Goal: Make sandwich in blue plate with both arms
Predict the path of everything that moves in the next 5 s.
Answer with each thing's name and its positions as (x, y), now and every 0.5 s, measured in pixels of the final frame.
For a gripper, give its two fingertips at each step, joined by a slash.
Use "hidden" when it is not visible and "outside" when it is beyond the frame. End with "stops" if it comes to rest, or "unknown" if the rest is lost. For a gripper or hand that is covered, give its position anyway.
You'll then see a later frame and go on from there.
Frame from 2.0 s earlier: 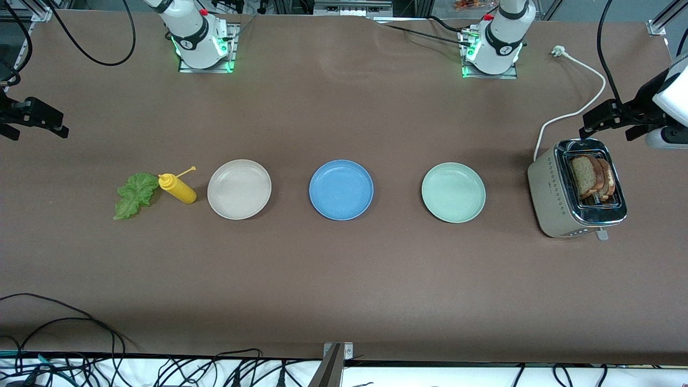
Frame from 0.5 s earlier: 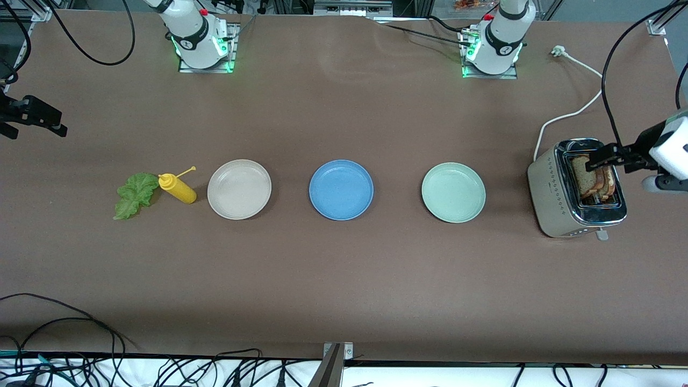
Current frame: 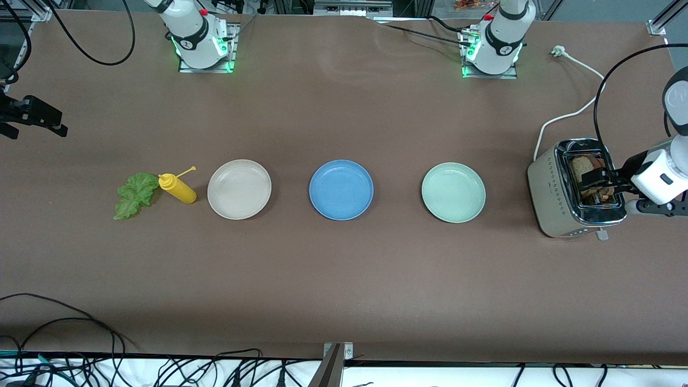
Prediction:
slice of bread: (582, 177) (582, 177) (582, 177) (582, 177) (581, 177) (581, 177) (587, 177) (594, 174) (587, 168) (533, 173) (466, 170)
robot's left gripper: (582, 187)/(615, 189) (574, 196)/(605, 198) (571, 195)/(600, 197) (574, 194)/(603, 195) (571, 187)/(599, 188) (580, 179)/(596, 180) (588, 176)/(593, 176) (615, 169)/(620, 170) (602, 158)/(606, 159) (542, 154)/(546, 155) (465, 140)/(469, 141)

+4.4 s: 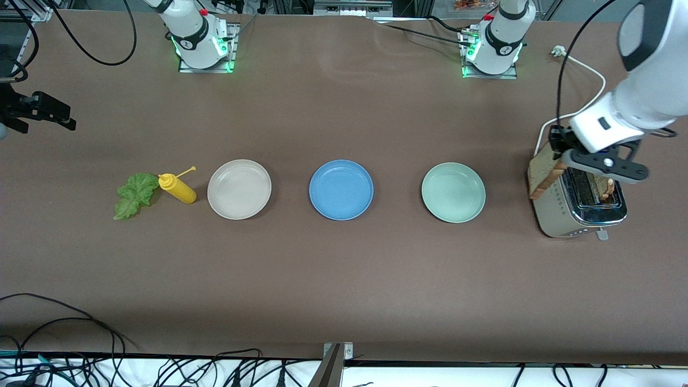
slice of bread: (546, 173) (479, 171) (411, 168) (356, 170) (338, 173) (334, 176) (334, 181) (332, 186) (335, 189) (341, 190) (344, 190)
robot's left gripper: (555, 156)/(559, 157) (479, 143)/(483, 144) (414, 136)/(417, 137) (363, 155)/(366, 156) (341, 164)/(344, 165) (340, 170)/(343, 171) (338, 178)/(340, 178) (336, 182)/(339, 182) (334, 183)/(346, 186) (350, 179)/(377, 186) (397, 168)/(431, 173)
robot's right gripper: (28, 129)/(72, 126) (28, 129)/(72, 126) (28, 129)/(72, 126) (29, 129)/(73, 126) (28, 129)/(73, 126) (29, 129)/(73, 126) (29, 129)/(73, 126) (29, 129)/(73, 126) (29, 129)/(73, 126) (29, 129)/(73, 126) (43, 145)/(85, 142)

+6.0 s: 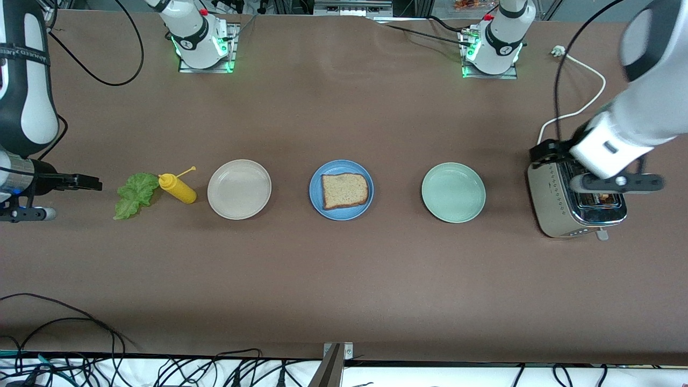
green lettuce leaf: (135, 195) (135, 195) (135, 194) (135, 192) (129, 187) (118, 176) (113, 154) (120, 132) (157, 132) (219, 152) (277, 173)
robot's left gripper: (536, 163)/(579, 164) (582, 141)/(627, 143) (607, 118)/(654, 121) (603, 120)/(650, 123) (601, 121)/(648, 124) stops
robot's right gripper: (64, 187)/(99, 187) (84, 194)/(116, 194) (103, 201)/(127, 201) (117, 202)/(133, 203) (126, 198)/(127, 198) (114, 183)/(114, 183) (111, 163)/(112, 163) (118, 133)/(118, 133) (155, 137)/(155, 137) (216, 159)/(217, 159) (278, 181)/(279, 181)

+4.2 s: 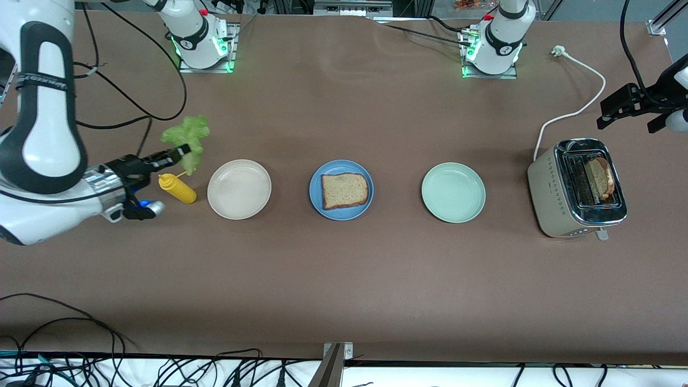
green lettuce leaf: (187, 141) (244, 161) (298, 179) (323, 179) (335, 184) stops
robot's right gripper: (185, 146)/(185, 146) (243, 168)/(244, 168) (295, 187)/(296, 187) (323, 184)/(324, 184) (335, 187)/(336, 187) (329, 192)/(339, 192) (306, 205)/(335, 200) (267, 210)/(299, 204) (206, 208)/(240, 198) (147, 197)/(177, 182) (115, 187)/(138, 167)

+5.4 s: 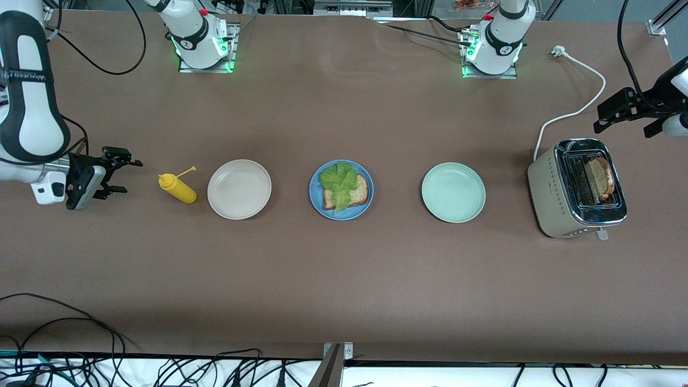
yellow mustard bottle: (177, 188) (177, 188) (177, 188) (178, 188) (178, 186) (178, 186) (201, 185) (223, 185) (241, 186) (255, 186) (268, 184)
robot's right gripper: (124, 189)/(139, 165) (148, 200)/(155, 172) (158, 206)/(163, 177) (179, 201)/(181, 173) (188, 194)/(189, 180) (186, 189)/(186, 184) (189, 190)/(189, 187) (220, 193)/(221, 190) (244, 193)/(245, 190) (274, 193)/(275, 190) (275, 192)/(275, 189)

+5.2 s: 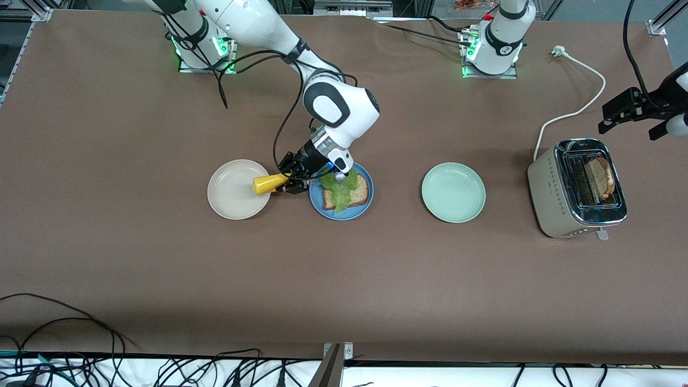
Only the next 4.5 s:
yellow mustard bottle: (275, 183) (267, 182) (260, 180) (245, 181) (219, 186) (193, 191) (180, 189) (176, 185) (183, 182) (184, 184)
robot's right gripper: (277, 192)/(276, 190) (270, 192)/(269, 190) (275, 188)/(276, 185) (261, 186)/(263, 183) (235, 191)/(236, 188) (201, 195)/(201, 192) (182, 190)/(181, 187) (190, 183)/(188, 181) (193, 181)/(192, 178) (195, 182)/(193, 177)

